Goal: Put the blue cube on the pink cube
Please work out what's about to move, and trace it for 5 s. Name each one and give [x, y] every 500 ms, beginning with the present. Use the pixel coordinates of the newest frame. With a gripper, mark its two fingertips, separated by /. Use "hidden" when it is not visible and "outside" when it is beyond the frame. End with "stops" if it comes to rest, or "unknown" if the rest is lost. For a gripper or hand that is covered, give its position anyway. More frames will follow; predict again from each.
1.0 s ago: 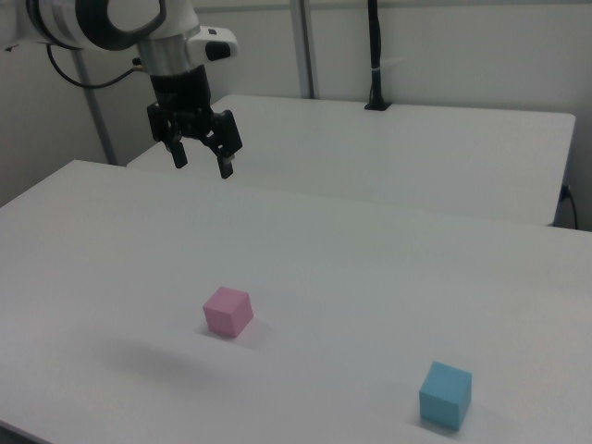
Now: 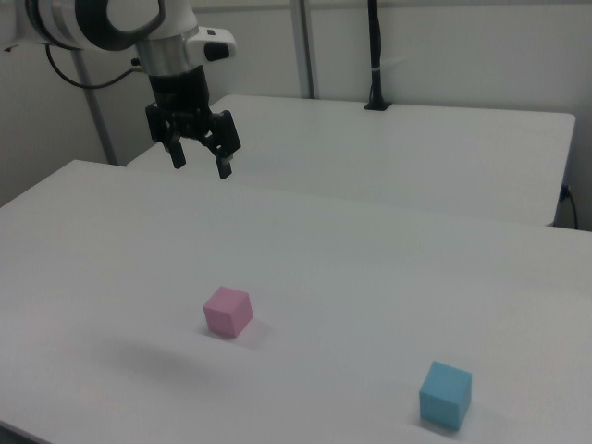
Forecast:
blue cube: [446, 395] [446, 395] [446, 395] [446, 395] [446, 395] [446, 395] [446, 395] [436, 365] [423, 324] [305, 240] [256, 253]
gripper: [226, 176]/[184, 167] [227, 176]/[185, 167] [275, 191]/[222, 188] [370, 258]/[311, 251] [425, 348]/[368, 332] [452, 382]/[398, 362] [475, 402]/[420, 381] [469, 409]/[424, 391] [450, 341]/[420, 330] [319, 242]/[293, 232] [251, 254]/[229, 245]

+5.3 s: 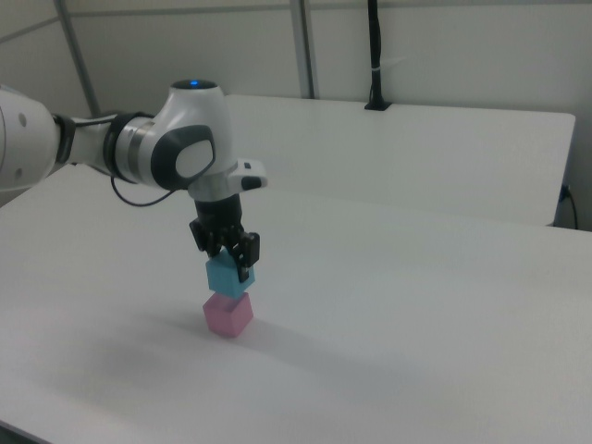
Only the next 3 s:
blue cube: [230, 273] [226, 283] [223, 288] stops
gripper: [244, 281]/[222, 273] [239, 292]/[216, 286] [245, 289]/[209, 279] [248, 266]/[212, 256] [234, 195]/[198, 183] [228, 179]/[192, 164] [236, 177]/[197, 164]

